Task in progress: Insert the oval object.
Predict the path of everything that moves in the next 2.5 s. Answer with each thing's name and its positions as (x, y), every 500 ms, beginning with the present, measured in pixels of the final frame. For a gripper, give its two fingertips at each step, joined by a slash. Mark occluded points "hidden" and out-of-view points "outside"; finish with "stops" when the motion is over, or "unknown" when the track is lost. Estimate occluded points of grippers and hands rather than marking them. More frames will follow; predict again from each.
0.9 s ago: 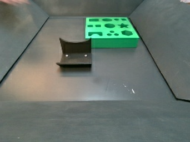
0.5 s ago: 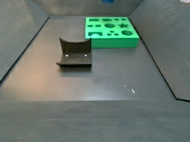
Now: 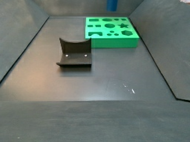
blue oval peg: (112, 3) (110, 7) (108, 8) (111, 12) (111, 16) (111, 19)
robot gripper: outside (104, 6)/(116, 6) (102, 7)/(114, 8) (105, 11)/(117, 12) (105, 15)/(117, 16) (105, 18)/(117, 19)

